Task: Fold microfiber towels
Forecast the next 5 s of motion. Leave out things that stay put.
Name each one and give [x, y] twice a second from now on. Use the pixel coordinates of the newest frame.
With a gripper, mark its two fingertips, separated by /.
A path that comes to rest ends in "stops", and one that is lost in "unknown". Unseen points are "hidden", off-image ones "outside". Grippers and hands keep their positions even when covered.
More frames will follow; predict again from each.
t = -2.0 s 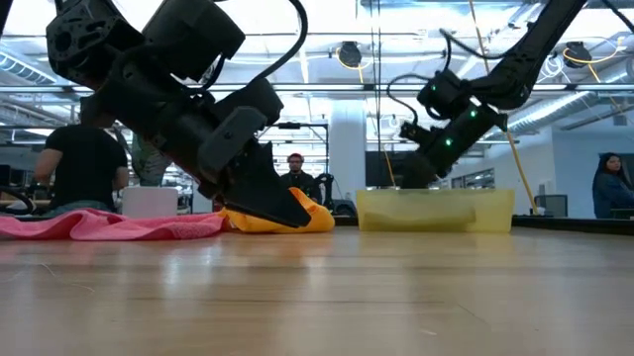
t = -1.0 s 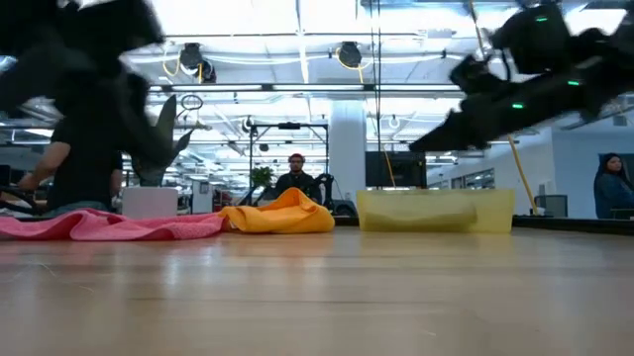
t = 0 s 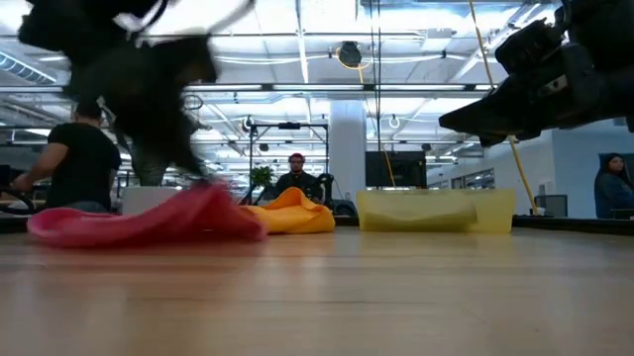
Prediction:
pink microfiber towel: [157, 219] [272, 220] [281, 242] [260, 247] [322, 270] [357, 268] [411, 249] [411, 249] [381, 251] [351, 253] [326, 254]
robot's left gripper: [206, 190]/[205, 190] [343, 135]/[344, 133] [285, 170]/[285, 174] [161, 254]/[154, 265] [180, 180]/[175, 186] [225, 239]/[228, 246] [298, 197]/[302, 200] [356, 249]/[356, 249] [254, 194]/[250, 194] [197, 188]/[188, 189] [117, 229]/[13, 228]
robot's right gripper: [437, 137]/[437, 137] [438, 143]/[438, 143] [437, 154]/[437, 154] [385, 229]/[385, 229] [416, 215]/[416, 215] [428, 267]/[428, 267] [424, 204]/[424, 204] [435, 214]/[435, 214] [440, 222]/[440, 222] [435, 220]/[434, 219] [474, 204]/[450, 198]

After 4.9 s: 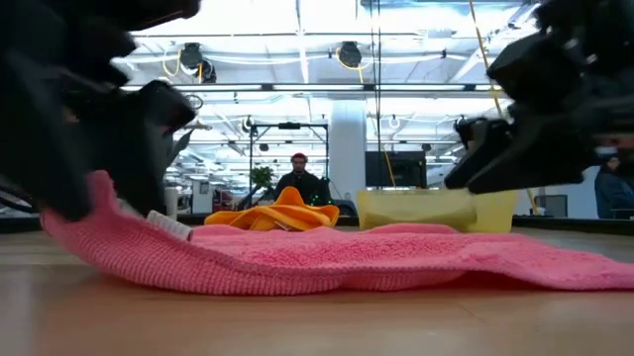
pink microfiber towel: [327, 254] [324, 254] [320, 255] [317, 255] [347, 202] [376, 148] [384, 173] [392, 198] [392, 222] [382, 231] [377, 235]
robot's left gripper: [156, 218]/[79, 214] [97, 206]/[39, 208] [130, 204]/[99, 206] [109, 221]/[76, 227] [47, 175]/[45, 174] [139, 23]/[135, 21] [230, 121]/[230, 121] [237, 151]/[237, 151] [240, 159]/[240, 159] [235, 198]/[236, 199] [230, 206]/[231, 206]
robot's right gripper: [461, 208]/[443, 203] [583, 223]/[529, 211] outside [630, 319]/[627, 318] outside outside [510, 140]/[510, 140] [566, 179]/[566, 179] [526, 182]/[526, 182] [497, 224]/[497, 224] [479, 227]/[477, 227]

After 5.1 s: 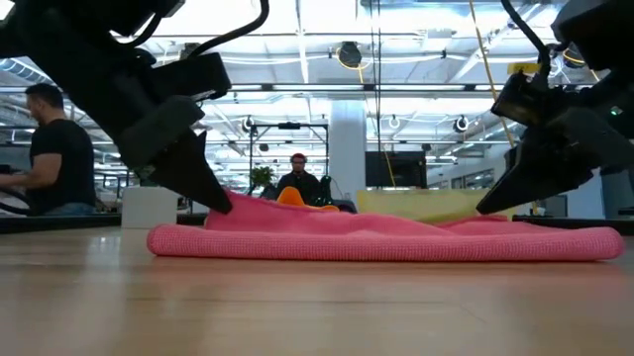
pink microfiber towel: [376, 235] [335, 225] [277, 231] [250, 231] [258, 232] [303, 236] [374, 242] [388, 243] [378, 245] [374, 247] [372, 245]
robot's left gripper: [228, 209]/[228, 210] [214, 178]/[215, 178] [168, 201]/[169, 202] [144, 209]/[146, 210] [74, 189]/[83, 199] [181, 168]/[179, 161] [78, 256]/[55, 251] [192, 212]/[186, 209] [174, 259]/[168, 259] [255, 207]/[260, 201] [224, 239]/[232, 242]
robot's right gripper: [477, 224]/[475, 224] [484, 165]/[475, 168] [485, 229]/[476, 229] [395, 213]/[395, 213] [398, 270]/[398, 270] [414, 259]/[414, 259] [523, 279]/[523, 279] [497, 214]/[497, 214] [508, 256]/[508, 256] [494, 208]/[494, 208] [511, 261]/[511, 261]

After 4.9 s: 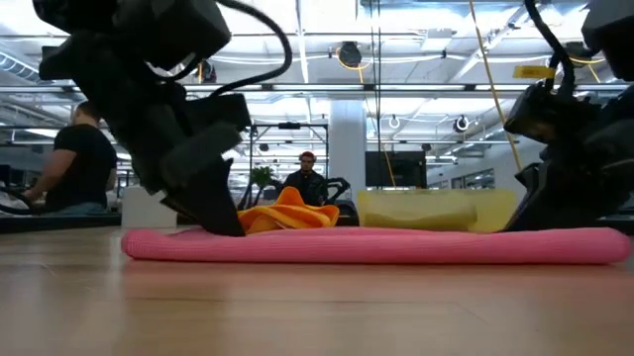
pink microfiber towel: [374, 245] [361, 243] [386, 245] [401, 245] [404, 247] [404, 243] [404, 246] [441, 248] [438, 247] [442, 249] [428, 247]
robot's left gripper: [228, 240]/[237, 242] [263, 213]/[272, 213] [243, 229]/[251, 232] [274, 201]/[282, 202] [231, 236]/[238, 240] [266, 209]/[274, 211] [245, 227]/[251, 229] [255, 187]/[265, 190] [289, 189]/[294, 187] [310, 212]/[320, 213] [316, 171]/[321, 168]
robot's right gripper: [504, 262]/[504, 262] [495, 205]/[495, 205] [506, 266]/[506, 266] [494, 222]/[494, 222] [518, 265]/[518, 265] [544, 209]/[544, 209] [507, 254]/[507, 254] [604, 294]/[604, 294] [597, 231]/[597, 231] [571, 236]/[571, 236] [566, 264]/[566, 264]

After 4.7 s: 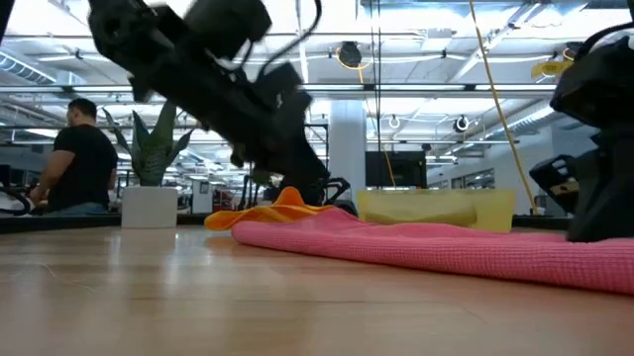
pink microfiber towel: [444, 249] [418, 246] [394, 243] [378, 243] [378, 241] [378, 238] [381, 240] [386, 238] [390, 238] stops
robot's left gripper: [318, 181]/[328, 179] [288, 224]/[292, 227] [245, 219]/[250, 227] [271, 181]/[279, 183] [274, 179]/[281, 180] [248, 209]/[253, 213] [264, 199]/[270, 199] [259, 237]/[264, 241] stops
robot's right gripper: [569, 266]/[569, 266] [577, 247]/[577, 247] outside [550, 264]/[498, 233] [475, 292]/[439, 248] [486, 282]/[455, 239] [521, 317]/[482, 273] [530, 270]/[506, 242] [564, 278]/[530, 249] [516, 281]/[488, 248] [563, 299]/[527, 266]

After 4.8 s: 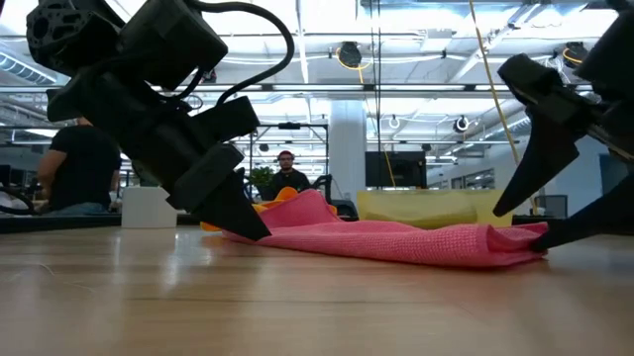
robot's left gripper: [258, 241]/[263, 246] [258, 242]/[263, 246] [258, 241]/[264, 246] [258, 241]/[264, 246] [261, 240]/[267, 244] [314, 193]/[321, 193] [395, 219]/[403, 222] [376, 250]/[383, 256] stops
robot's right gripper: [536, 287]/[508, 256] [578, 289]/[537, 255] [554, 296]/[521, 263] [532, 288]/[503, 256] [604, 287]/[550, 243] [543, 287]/[501, 245] [525, 272]/[489, 232] [538, 271]/[498, 227] [541, 312]/[496, 264] [534, 304]/[495, 258] [574, 321]/[524, 276]

